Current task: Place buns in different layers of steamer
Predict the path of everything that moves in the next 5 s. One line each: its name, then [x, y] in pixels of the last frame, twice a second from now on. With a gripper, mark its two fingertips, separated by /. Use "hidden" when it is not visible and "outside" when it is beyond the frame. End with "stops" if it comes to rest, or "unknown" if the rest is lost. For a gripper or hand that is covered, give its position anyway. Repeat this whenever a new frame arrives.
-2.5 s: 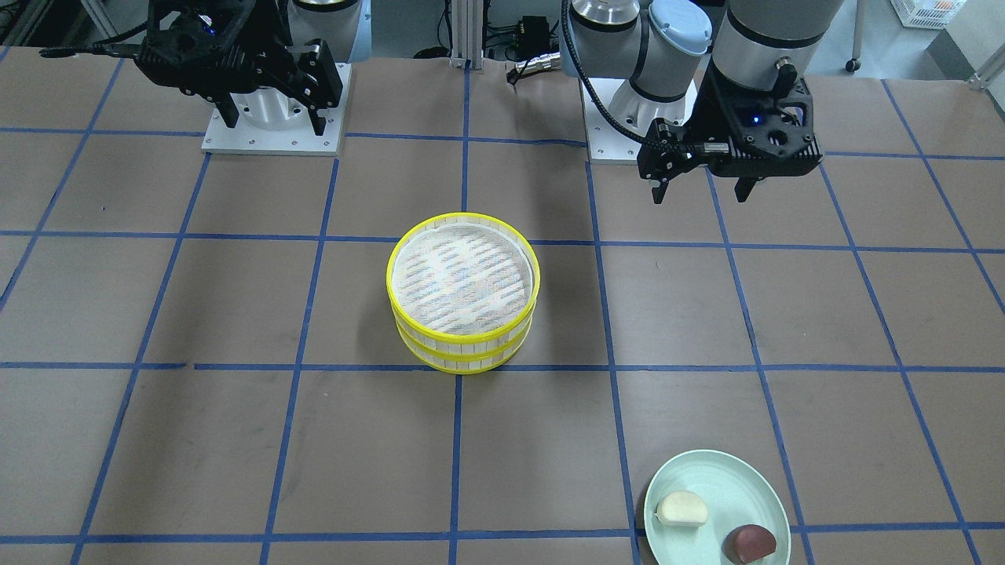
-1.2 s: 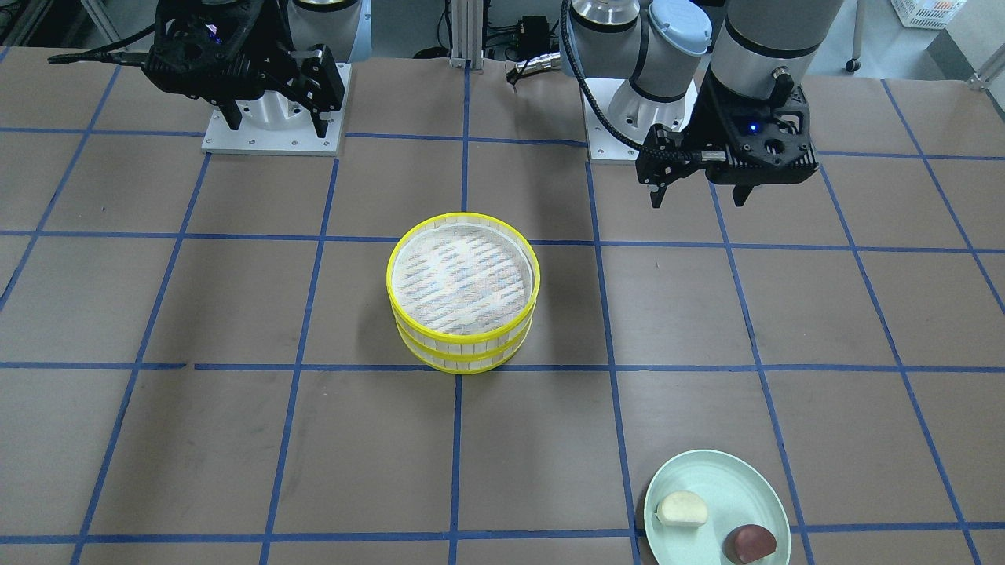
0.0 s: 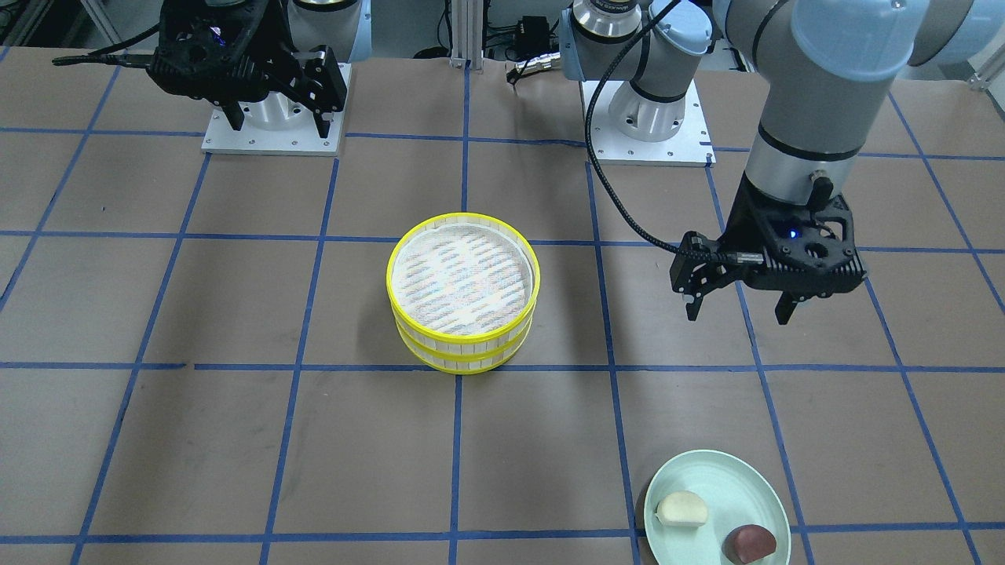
yellow-rimmed steamer layer: [463, 284] [463, 284] [463, 284] [464, 283] [465, 282] [466, 281] [393, 227] [310, 166] [303, 161] [297, 156] [292, 150]
white bun: [681, 508] [681, 508] [681, 508] [681, 508] [681, 508] [681, 508] [681, 508] [677, 505] [629, 466] [582, 428] [550, 402]
robot's left gripper: [775, 324]/[693, 321] [776, 428]/[696, 410] [759, 499]/[686, 472] [726, 526]/[660, 497] [731, 531]/[669, 501] [722, 530]/[663, 501] [710, 528]/[659, 502] [691, 521]/[678, 514] [688, 503]/[678, 499] [597, 435]/[590, 434] [487, 344]/[480, 344]
robot's right gripper: [324, 137]/[245, 129] [354, 194]/[280, 188] [403, 272]/[339, 270] [412, 279]/[360, 278] [395, 279]/[385, 279] [387, 271]/[381, 271] [325, 217]/[318, 216] [220, 153]/[213, 152] [207, 141]/[200, 140] [202, 140]/[195, 139] [199, 136]/[192, 135]

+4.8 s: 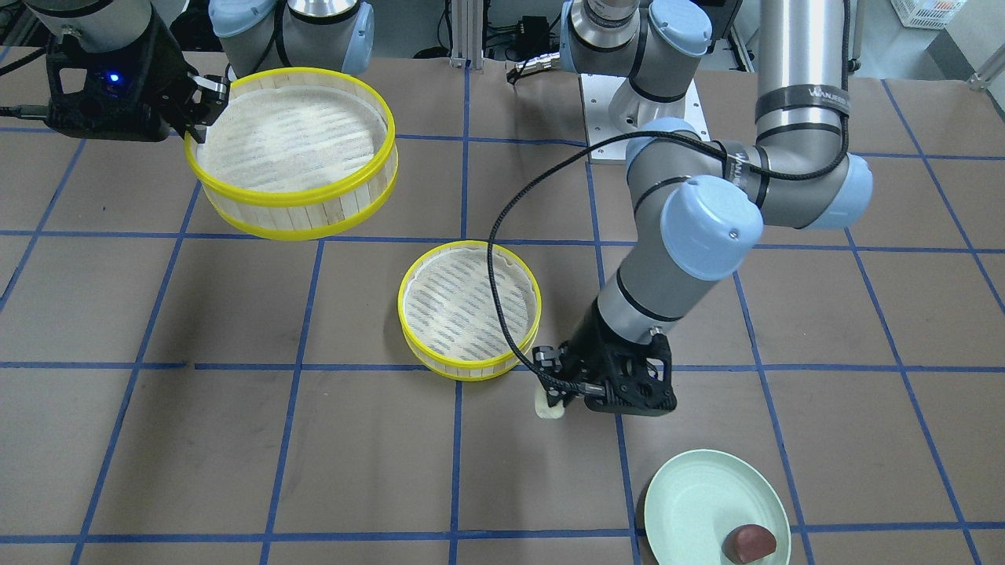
yellow-rimmed steamer layer: [292, 152] [291, 147] [292, 151] [294, 156] [296, 161] [352, 198] [417, 240] [476, 278] [475, 283] stops
white bun: [550, 402] hidden hidden hidden [444, 330] hidden hidden hidden hidden hidden hidden
robot's left gripper: [515, 370]/[509, 370] [471, 319]/[465, 320] [486, 309]/[454, 314] [516, 297]/[462, 308] [614, 338]/[554, 337] [721, 382]/[655, 370] [755, 458]/[686, 434] [778, 517]/[713, 478] [785, 554]/[724, 510] [772, 562]/[717, 518] [768, 563]/[717, 519]
robot's right gripper: [200, 137]/[193, 137] [200, 132]/[193, 132] [202, 128]/[195, 127] [202, 128]/[195, 128] [217, 164]/[210, 164] [339, 243]/[333, 243] [393, 260]/[388, 260] [400, 272]/[394, 272] [401, 281]/[395, 281] stops

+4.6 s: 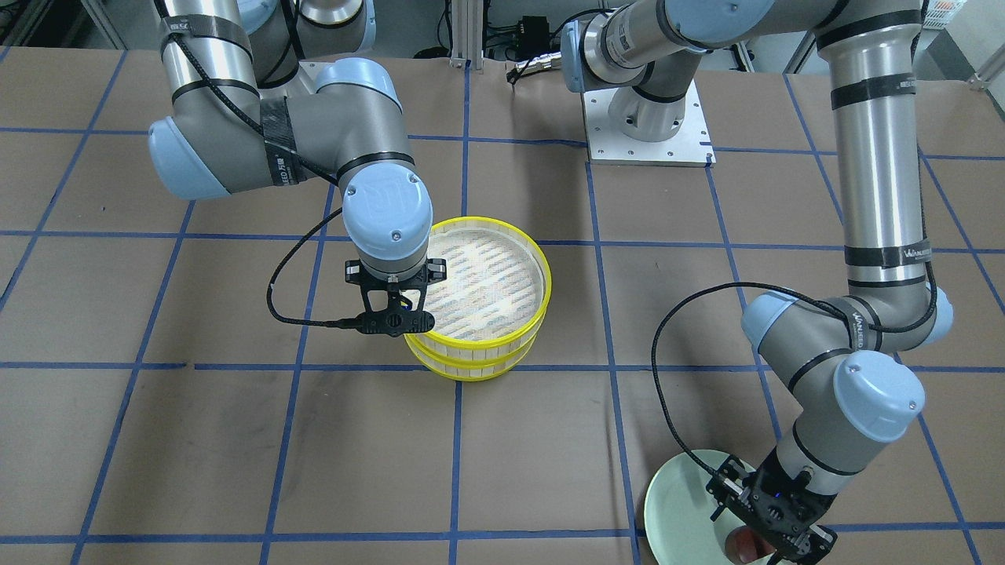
brown bun: [751, 543] [750, 540] [750, 538] [749, 535] [720, 505] [674, 462] [590, 392] [507, 322] [483, 308] stops
robot's left gripper: [771, 562]/[717, 518] [767, 563]/[717, 519] [752, 556]/[733, 538] [755, 543]/[748, 537] [742, 517]/[736, 514] [686, 472]/[681, 471] [574, 387]/[569, 387] [493, 305]/[488, 306] [485, 277]/[465, 286] [522, 273]/[467, 295] [636, 288]/[571, 296]
robot's right gripper: [401, 286]/[396, 286] [398, 286]/[392, 286] [397, 286]/[392, 286] [408, 284]/[380, 285] [407, 227]/[336, 229] [333, 127]/[252, 124] [312, 126]/[229, 125] [298, 135]/[212, 131] stops

